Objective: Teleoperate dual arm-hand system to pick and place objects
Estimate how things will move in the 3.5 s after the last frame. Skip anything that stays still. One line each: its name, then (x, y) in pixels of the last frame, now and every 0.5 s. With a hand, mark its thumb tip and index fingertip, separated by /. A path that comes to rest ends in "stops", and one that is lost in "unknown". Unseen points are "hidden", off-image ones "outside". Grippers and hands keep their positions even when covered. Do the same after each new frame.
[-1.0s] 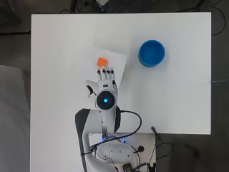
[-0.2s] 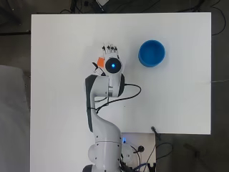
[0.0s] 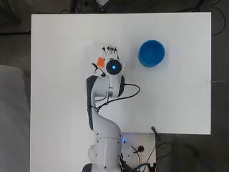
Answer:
orange cube: (102, 62) (102, 62) (108, 59) (125, 51) (141, 44) (153, 45) (156, 49) (152, 50)
robot hand: (92, 63)/(104, 44) (93, 68)/(103, 52) (100, 68)/(109, 53) (119, 59)/(127, 45) (137, 50)/(145, 37) (152, 51)/(158, 39) (149, 51)/(160, 38) (136, 46)/(156, 30)

